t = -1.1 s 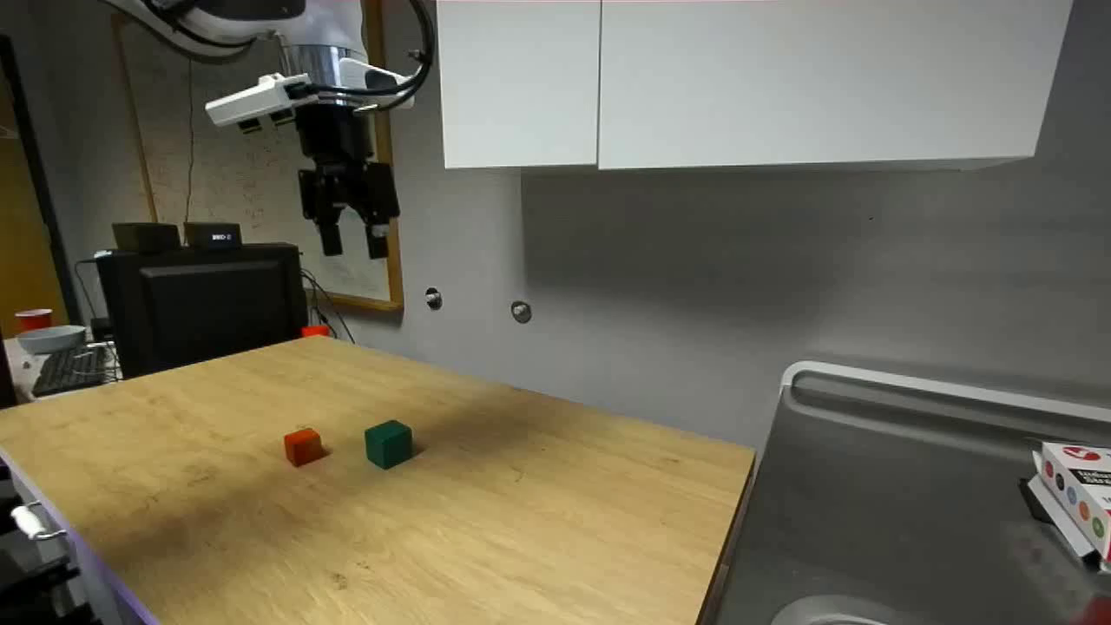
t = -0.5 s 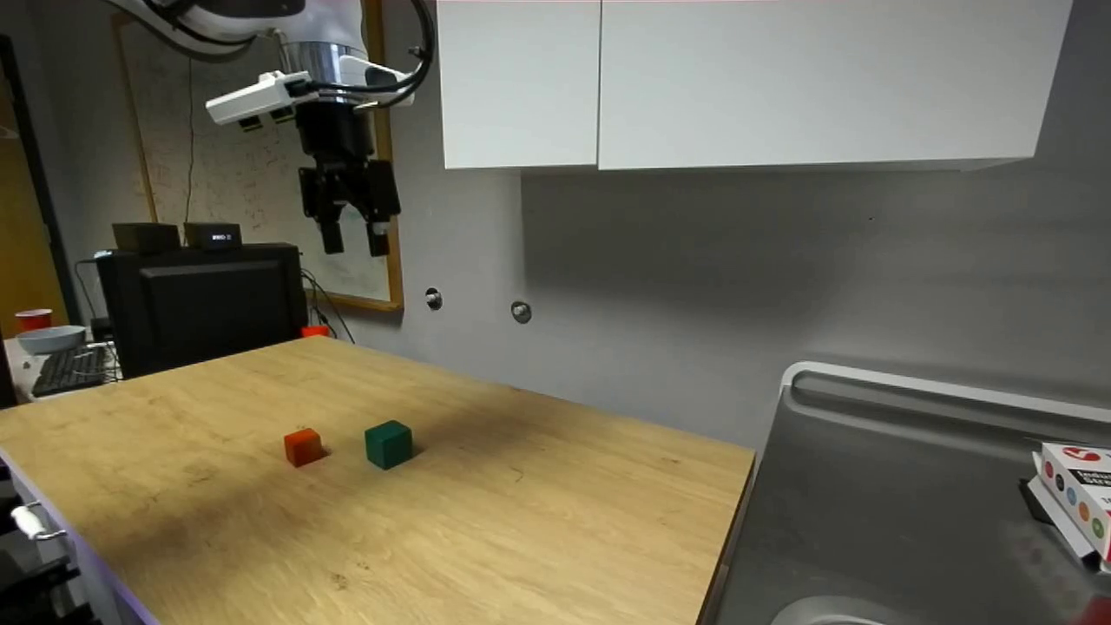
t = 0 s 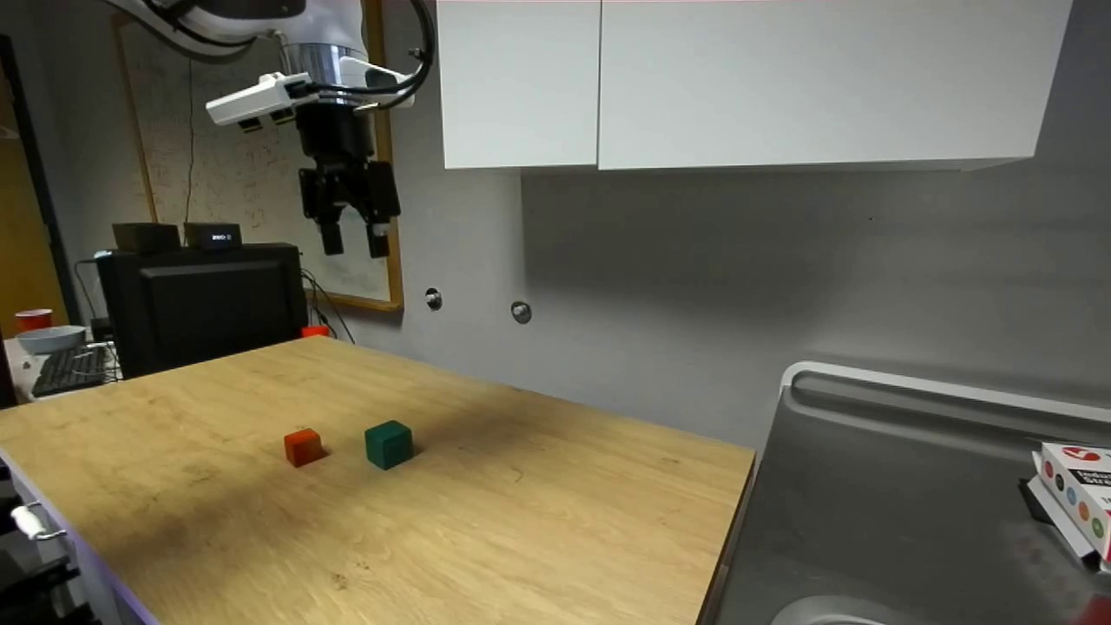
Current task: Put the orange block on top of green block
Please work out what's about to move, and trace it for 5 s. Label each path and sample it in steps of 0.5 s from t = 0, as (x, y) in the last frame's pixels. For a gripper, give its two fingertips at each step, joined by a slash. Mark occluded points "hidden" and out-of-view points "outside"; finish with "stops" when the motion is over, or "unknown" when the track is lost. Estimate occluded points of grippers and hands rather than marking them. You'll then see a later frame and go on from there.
orange block: (304, 446) (304, 446) (304, 446) (304, 446) (304, 446) (304, 446) (303, 444) (307, 438) (338, 418) (379, 398) (382, 408)
gripper: (379, 255)/(336, 253) (380, 275)/(340, 272) (372, 315)/(336, 306) (347, 356)/(320, 336) (319, 400)/(303, 373) (292, 440)/(282, 411) (289, 454)/(279, 427) (292, 450)/(286, 437) (332, 427)/(324, 416) (377, 406)/(369, 396) (383, 416)/(376, 405)

